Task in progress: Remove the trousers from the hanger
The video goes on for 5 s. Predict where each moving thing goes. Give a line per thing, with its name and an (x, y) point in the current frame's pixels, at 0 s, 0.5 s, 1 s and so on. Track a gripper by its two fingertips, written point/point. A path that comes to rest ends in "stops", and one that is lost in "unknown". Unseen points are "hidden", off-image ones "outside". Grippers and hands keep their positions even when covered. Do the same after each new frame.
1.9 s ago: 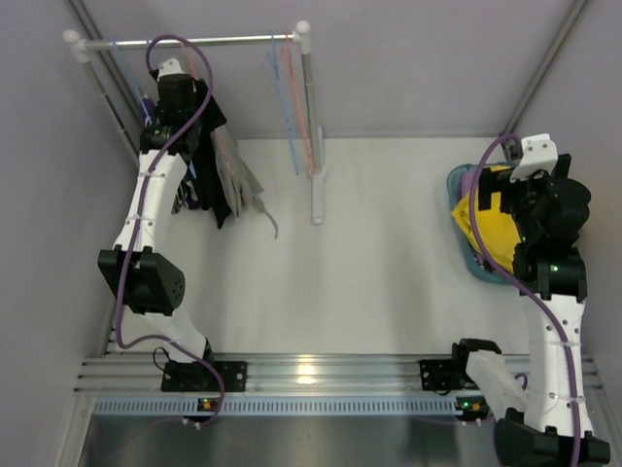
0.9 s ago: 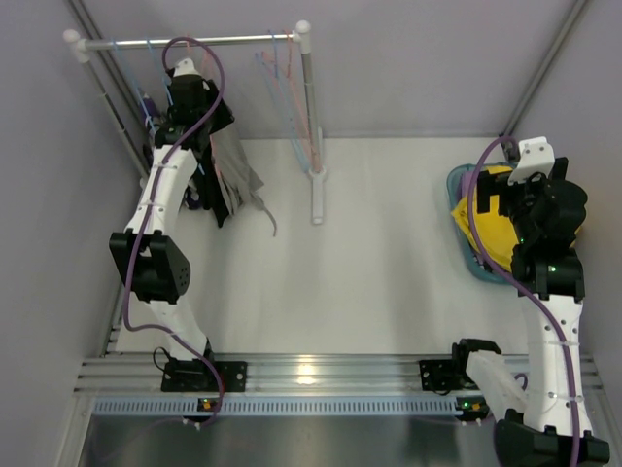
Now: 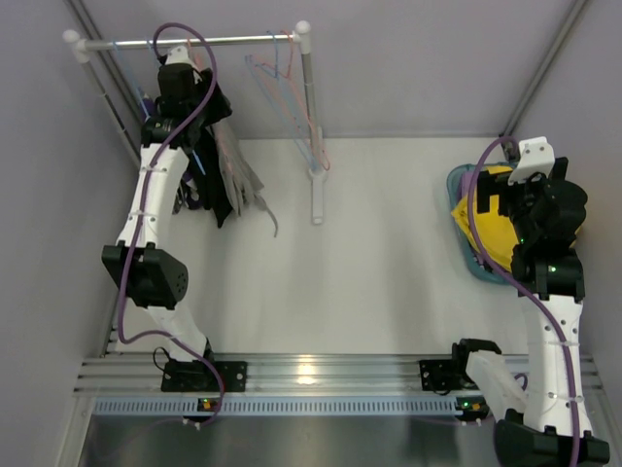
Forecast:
grey trousers: (234, 164) (235, 167) (234, 161) (231, 171) (240, 252) (253, 304) (315, 274) (371, 222) (378, 203) (386, 206) (386, 206)
pink wire hanger: (209, 109) (210, 110) (209, 101) (204, 116) (224, 190) (257, 243) (329, 219) (380, 170) (388, 151) (393, 151) (396, 152)
robot's left gripper: (210, 112)/(228, 104) (222, 122)/(229, 119) (230, 116)/(230, 116) (224, 124)/(224, 124) (240, 200)/(240, 200) (255, 266)/(255, 266) (321, 255)/(322, 255) (394, 183)/(395, 183) (411, 160)/(411, 159) (417, 158)/(417, 158) (419, 166)/(420, 165)
robot's right gripper: (484, 181)/(532, 172) (484, 181)/(532, 172) (482, 181)/(530, 172) (479, 182)/(527, 173) (476, 188)/(524, 177) (477, 193)/(526, 182) (477, 194)/(526, 183) (447, 228)/(488, 207) (417, 254)/(447, 231) (376, 247)/(402, 218) (382, 253)/(408, 222)

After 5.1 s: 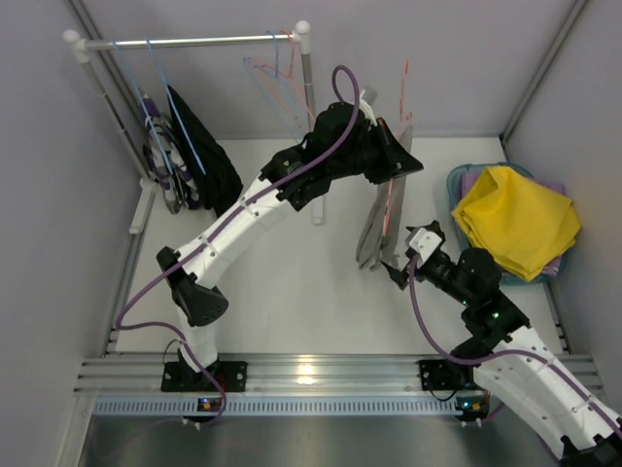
grey trousers: (385, 206) (395, 201) (395, 200) (398, 202) (400, 203) (393, 207) (388, 209) (395, 204) (410, 192) (421, 187) (465, 159)
pink wire hanger: (397, 153) (400, 153) (400, 154) (397, 155) (392, 157) (392, 159) (392, 158) (394, 155) (388, 155) (386, 166) (378, 172)
robot's left gripper: (421, 166)/(421, 166) (425, 166)/(425, 165) (427, 166)/(427, 166) (426, 170)/(426, 170) (414, 170)/(415, 169) (418, 169)/(418, 168) (419, 170)/(419, 170) (423, 165)/(424, 165) (406, 164)/(406, 163) (400, 178)/(400, 178) (396, 185)/(396, 185)
robot's right gripper: (381, 260)/(405, 228) (381, 253)/(406, 226) (384, 238)/(411, 213) (399, 209)/(401, 207) (425, 194)/(426, 193) (395, 211)/(399, 207) (382, 214)/(396, 202) (391, 187)/(392, 186) (425, 169)/(426, 168) (453, 147)/(454, 147) (529, 82)/(530, 82)

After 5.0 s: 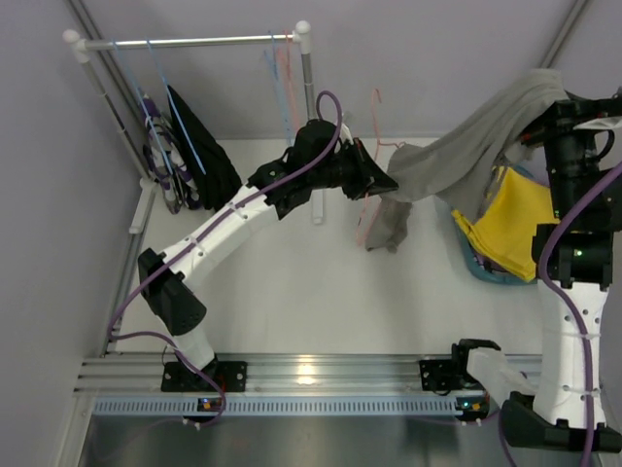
grey trousers: (468, 158) (507, 151) (529, 158) (543, 170) (542, 174) (537, 171) (503, 203) (494, 210) stops
pink wire hanger: (377, 172) (373, 177) (366, 183) (365, 183) (364, 182) (363, 181) (351, 173) (315, 158) (263, 161) (242, 154) (242, 125)
robot's left gripper: (396, 185)/(396, 185) (389, 193)/(389, 193) (382, 199)/(382, 199) (382, 200)/(382, 199) (381, 200)/(381, 199) (378, 199)/(378, 199) (362, 194)/(363, 194) (325, 177)/(325, 177) (277, 186)/(277, 186) (245, 194)/(245, 194) (258, 147)/(258, 146)
robot's right gripper: (536, 75)/(537, 75) outside outside outside outside outside (555, 154)/(556, 154) (512, 196)/(543, 193) (528, 211)/(574, 204) (519, 190)/(563, 183) (525, 181)/(565, 176)

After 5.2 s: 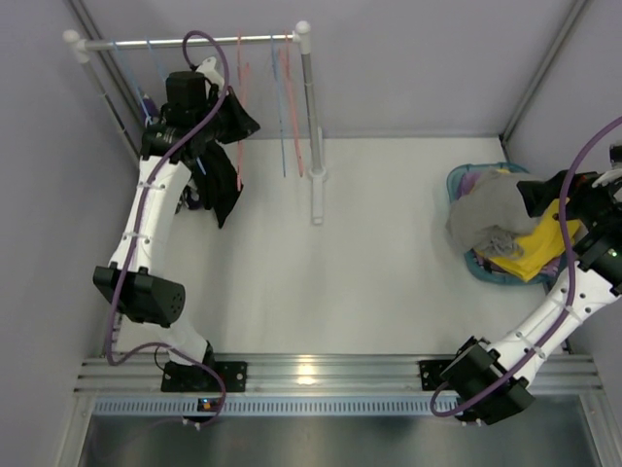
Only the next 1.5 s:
pink wire hanger: (242, 112) (257, 102) (269, 107) (264, 107)
robot's left gripper: (258, 127)/(259, 127) (270, 115)/(271, 114) (253, 131)/(282, 120) (217, 144)/(251, 146)
robot's right gripper: (520, 181)/(560, 176) (518, 182)/(557, 177) (512, 185)/(552, 177) (483, 208)/(521, 200)

